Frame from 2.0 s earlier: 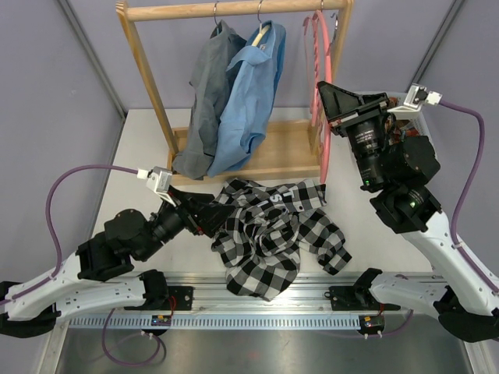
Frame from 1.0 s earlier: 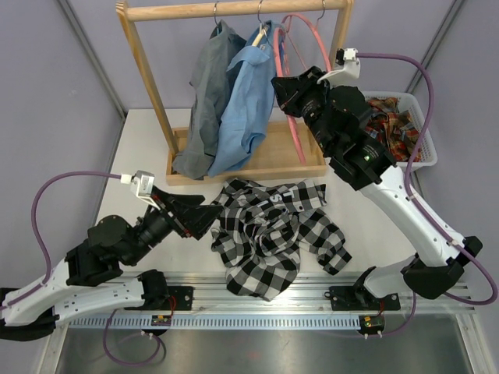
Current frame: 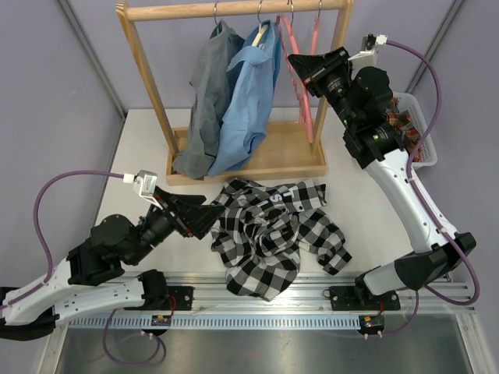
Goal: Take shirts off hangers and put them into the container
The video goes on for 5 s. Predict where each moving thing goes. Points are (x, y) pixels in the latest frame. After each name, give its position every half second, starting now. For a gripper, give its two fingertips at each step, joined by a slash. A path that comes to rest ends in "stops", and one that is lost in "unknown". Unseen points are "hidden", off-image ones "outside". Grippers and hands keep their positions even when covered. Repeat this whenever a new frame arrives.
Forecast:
pink hanger: (299, 78) (289, 69) (292, 69) (292, 73) (288, 71) (278, 70) (283, 72) stops
robot's left gripper: (205, 197)/(224, 205) (201, 198)/(221, 207) (199, 198)/(218, 206) (199, 198)/(218, 206) (200, 198)/(219, 206) (199, 198)/(219, 207) (196, 200)/(216, 208) (193, 202)/(213, 210) (192, 203)/(212, 211) (189, 205)/(208, 213) (189, 205)/(208, 213)
robot's right gripper: (292, 57)/(293, 59) (280, 41)/(281, 43) (285, 45)/(286, 47) (285, 49)/(292, 60) (293, 71)/(306, 86) (312, 161)/(333, 157) (279, 218)/(303, 212) (268, 221)/(294, 214) (246, 210)/(272, 205) (245, 223)/(270, 219) (249, 226)/(267, 223)

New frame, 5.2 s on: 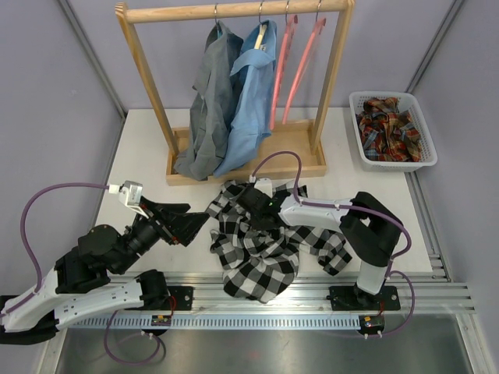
black and white checked shirt: (271, 235) (290, 226) (345, 188) (393, 150) (409, 114) (422, 94) (420, 87) (398, 103) (393, 117) (390, 122) (388, 124)
robot's left gripper: (189, 205)/(208, 213) (189, 205)/(208, 213) (193, 205)/(212, 214) (197, 208)/(216, 218) (194, 209)/(212, 220) (193, 209)/(212, 219) (195, 208)/(214, 217) (198, 210)/(217, 218) (200, 211)/(219, 218) (197, 213)/(215, 220) (196, 213)/(215, 220)
robot's right gripper: (261, 225)/(261, 225) (312, 203)/(312, 203) (375, 165)/(375, 165) (410, 97)/(410, 97) (422, 44)/(423, 44) (443, 10)/(443, 10) (442, 30)/(442, 30) (411, 75)/(411, 75) (388, 128)/(388, 128) (381, 134)/(381, 134) (381, 105)/(403, 121)

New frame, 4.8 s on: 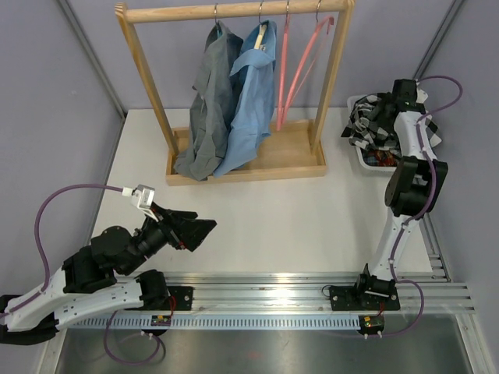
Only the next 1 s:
robot's right gripper: (374, 123)/(394, 137) (378, 103)/(403, 119) (351, 154)/(377, 162)

